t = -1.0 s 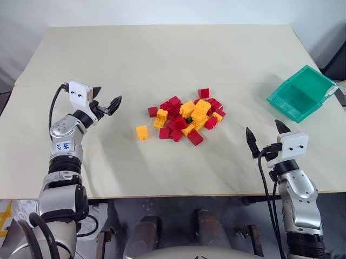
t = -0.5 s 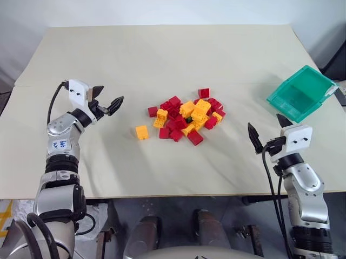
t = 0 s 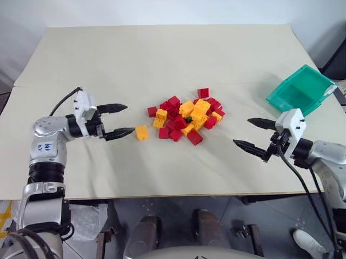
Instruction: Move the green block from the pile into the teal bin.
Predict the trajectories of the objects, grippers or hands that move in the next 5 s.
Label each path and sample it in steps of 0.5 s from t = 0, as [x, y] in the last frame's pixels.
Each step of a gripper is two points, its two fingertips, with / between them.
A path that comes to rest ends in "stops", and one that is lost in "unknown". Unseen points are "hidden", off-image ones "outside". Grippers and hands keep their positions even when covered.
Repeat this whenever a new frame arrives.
green block: [190, 119] [190, 119] [190, 119] hidden [188, 111] [189, 110] [189, 110] [189, 110] [188, 108] [185, 106] [214, 94]
yellow square block: [187, 109] [187, 109] [187, 109] [188, 103] [186, 94] [185, 90] [185, 90] [185, 90] [185, 90] [185, 90] [188, 90]
long yellow brick: [201, 110] [201, 110] [201, 110] [200, 108] hidden [207, 92] [207, 92] [207, 92] [207, 92] hidden [210, 92]
long yellow brick: [200, 122] [200, 122] [200, 122] [201, 119] hidden [210, 117] [210, 117] [210, 117] [210, 117] [209, 117] [214, 117]
long yellow brick: hidden hidden hidden hidden hidden [233, 125] [237, 129] [237, 129] [237, 129] [237, 129] [241, 129]
red and yellow block: [218, 115] [218, 115] hidden [217, 114] [224, 112] hidden [230, 112] hidden hidden [229, 112] [234, 113]
left gripper: [128, 107]/[135, 129] [121, 120]/[126, 144] [124, 117]/[130, 142] [127, 113]/[133, 140] [126, 114]/[132, 140] [128, 112]/[135, 139] [128, 114]/[135, 140] [127, 116]/[135, 142] [127, 117]/[135, 143] [128, 116]/[137, 143] [145, 108]/[154, 134]
right gripper: [233, 140]/[247, 120] [216, 133]/[227, 110] [182, 124]/[183, 121] [154, 115]/[156, 113] [194, 105]/[195, 102] [215, 113]/[218, 107] [220, 126]/[230, 104] [194, 120]/[203, 99] [177, 121]/[183, 101] [178, 113]/[183, 99] [207, 99]/[215, 85]

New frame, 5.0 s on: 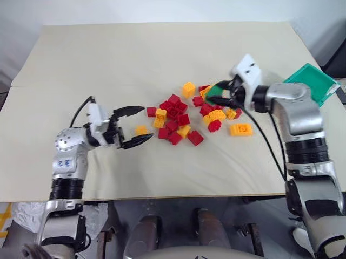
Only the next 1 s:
green block: [214, 94] [303, 72] [299, 85]
left gripper: [145, 108]/[154, 134] [196, 84]/[208, 108] [184, 87]/[196, 109]
right gripper: [207, 99]/[215, 85] [295, 79]/[301, 66] [290, 91]/[295, 72]

